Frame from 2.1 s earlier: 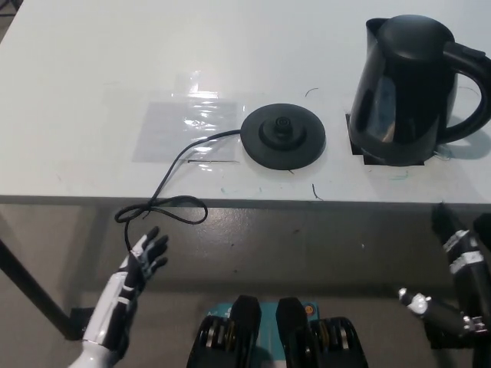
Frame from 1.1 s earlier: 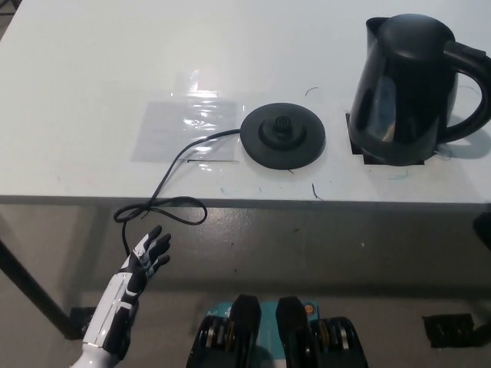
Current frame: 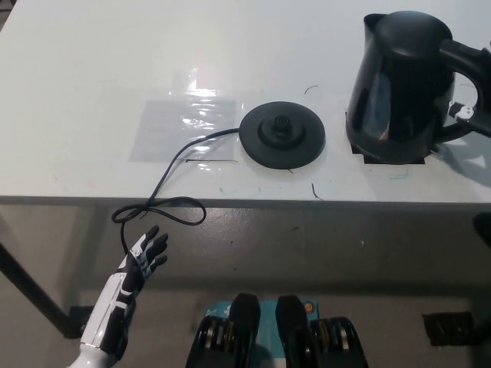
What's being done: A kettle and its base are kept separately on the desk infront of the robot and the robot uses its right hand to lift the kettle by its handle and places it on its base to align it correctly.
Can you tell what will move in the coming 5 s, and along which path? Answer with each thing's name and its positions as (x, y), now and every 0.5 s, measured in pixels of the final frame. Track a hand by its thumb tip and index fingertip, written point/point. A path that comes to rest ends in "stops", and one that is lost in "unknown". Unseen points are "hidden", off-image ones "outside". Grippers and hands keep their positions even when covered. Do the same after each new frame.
black electric kettle: (409, 89) (409, 89) (412, 88) (425, 82) (426, 70) (406, 44) (354, 32) (316, 39) (300, 46) (288, 52) (283, 61)
left robot hand: (166, 235)/(157, 226) (167, 235)/(157, 226) (167, 234)/(158, 225) (166, 229)/(157, 220) (165, 228)/(156, 219) (165, 227)/(156, 219) (166, 227)/(157, 219) (167, 228)/(158, 219) (167, 228)/(158, 219) (167, 227)/(158, 218) (166, 223)/(158, 215)
right robot hand: (438, 103)/(489, 41) (439, 102)/(484, 52) (463, 74)/(474, 50) (479, 69)/(483, 50) (485, 50)/(487, 32) (468, 17)/(468, 6) (405, 1)/(405, 0) (352, 8)/(350, 0) (326, 16)/(323, 0) (312, 24)/(308, 1) (311, 39)/(305, 6)

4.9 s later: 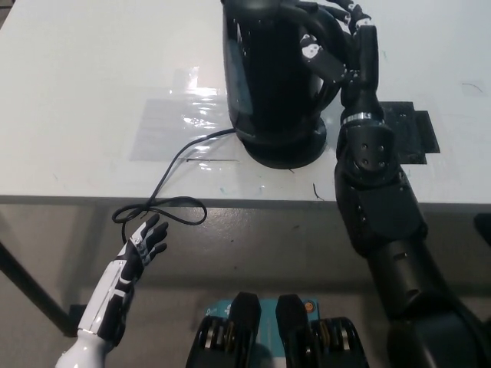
black electric kettle: (279, 61) (295, 65) (303, 72) (293, 77) (287, 73) (285, 71) (277, 77) (285, 87) (295, 82) (295, 71) (291, 70)
left robot hand: (166, 223)/(158, 215) (166, 222)/(158, 214) (166, 220)/(157, 212) (166, 219)/(157, 212) (168, 219)/(159, 211) (169, 219)/(160, 211) (169, 215)/(160, 207) (168, 214)/(160, 205) stops
right robot hand: (305, 37)/(299, 5) (331, 47)/(326, 13) (348, 54)/(344, 21) (333, 64)/(332, 28) (322, 58)/(321, 22) (319, 54)/(316, 18) (303, 68)/(302, 29) (311, 97)/(314, 55) (333, 87)/(337, 52) (339, 65)/(342, 33) (331, 66)/(335, 32)

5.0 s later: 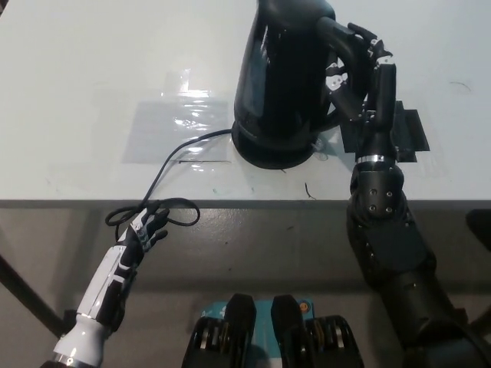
black electric kettle: (291, 70) (275, 81) (275, 86) (285, 76) (292, 73) (286, 84) (279, 83) (285, 85) (289, 86) stops
right robot hand: (331, 66)/(335, 32) (307, 78)/(307, 40) (305, 74)/(299, 35) (317, 54)/(305, 18) (327, 53)/(318, 17) (319, 72)/(347, 5) (301, 92)/(329, 5) (297, 87)/(328, 1) (321, 66)/(367, 0) (382, 24)/(448, 0) (447, 65)/(489, 38)

